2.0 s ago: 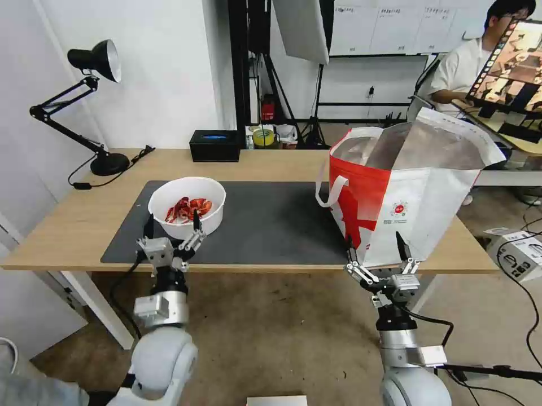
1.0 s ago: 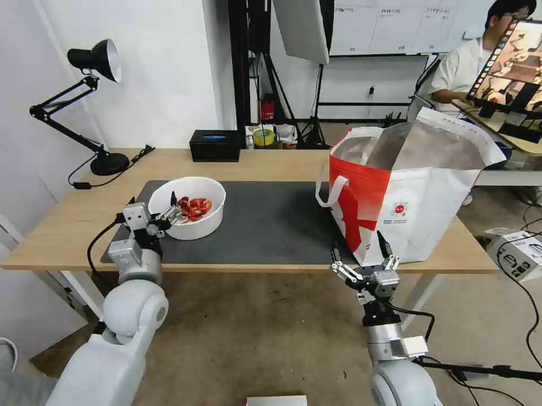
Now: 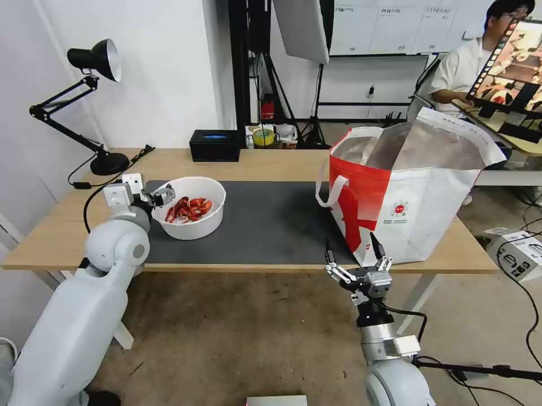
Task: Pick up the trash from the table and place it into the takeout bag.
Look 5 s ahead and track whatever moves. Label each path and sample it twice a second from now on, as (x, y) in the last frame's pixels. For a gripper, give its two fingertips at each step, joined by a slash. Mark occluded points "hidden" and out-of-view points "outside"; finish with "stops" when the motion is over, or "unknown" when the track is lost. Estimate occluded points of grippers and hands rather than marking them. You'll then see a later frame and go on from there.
white bowl of crayfish shells: (187, 207) (187, 207) (187, 207) (187, 207) (186, 206) (183, 205) (181, 201) (178, 201) (176, 197) (177, 187) (193, 168)
robot's left gripper: (132, 189)/(170, 184) (139, 196)/(174, 191) (136, 204)/(170, 197) (134, 206)/(168, 199) (133, 207)/(167, 200) (140, 208)/(162, 203) (149, 204)/(152, 203) (147, 199)/(147, 199) (142, 189)/(142, 189) (138, 175)/(138, 175) (155, 157)/(155, 157)
robot's right gripper: (370, 235)/(328, 240) (367, 237)/(325, 242) (366, 238)/(324, 243) (365, 239)/(324, 243) (366, 236)/(324, 241) (367, 236)/(325, 240) (368, 235)/(326, 238) (369, 234)/(327, 238) (375, 236)/(331, 240) (377, 236)/(333, 240) (383, 235)/(338, 239)

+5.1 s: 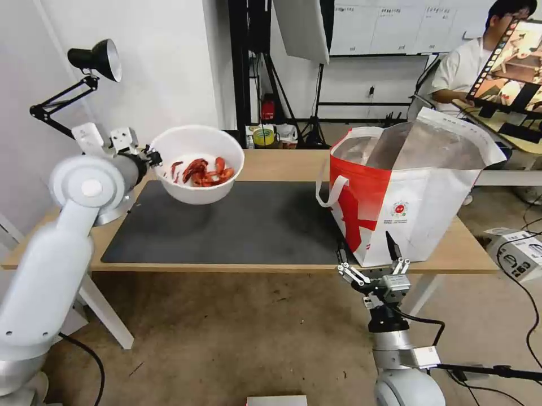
white bowl of crayfish shells: (196, 164) (221, 144) (247, 119) (283, 110) (322, 105) (348, 113) (375, 121) (387, 125) (382, 124) (387, 126) (386, 131)
robot's left gripper: (158, 153)/(159, 153) (184, 132)/(184, 132) (207, 103)/(207, 103) (250, 92)/(250, 92) (278, 90)/(279, 90) (317, 88)/(317, 88) (342, 103)/(342, 103) (337, 112)/(337, 112) (339, 106)/(339, 106) (340, 111)/(341, 111) (342, 116)/(342, 116)
robot's right gripper: (386, 234)/(340, 238) (403, 235)/(355, 237) (416, 235)/(366, 237) (430, 235)/(377, 236) (435, 234)/(382, 234) (444, 233)/(389, 232) (444, 233)/(390, 232) (437, 237)/(384, 235) stops

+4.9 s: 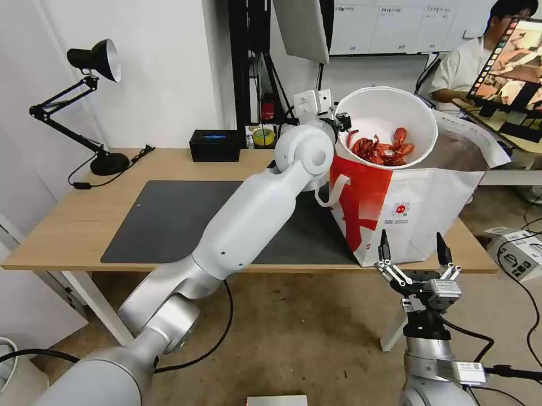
robot's left gripper: (341, 116)/(341, 115) (342, 118)/(342, 118) (341, 120)/(346, 119) (331, 123)/(358, 116) (318, 121)/(359, 111) (274, 110)/(312, 102) (235, 120)/(271, 113) (208, 143)/(243, 138) (191, 175)/(226, 172) (174, 181)/(211, 180) (151, 199)/(192, 198)
robot's right gripper: (436, 236)/(384, 233) (435, 235)/(383, 233) (435, 235)/(383, 232) (435, 235)/(383, 232) (436, 233)/(384, 231) (436, 232)/(384, 230) (430, 232)/(379, 231) (426, 230)/(375, 231) (425, 227)/(375, 228) (426, 227)/(376, 228) (423, 231)/(375, 231)

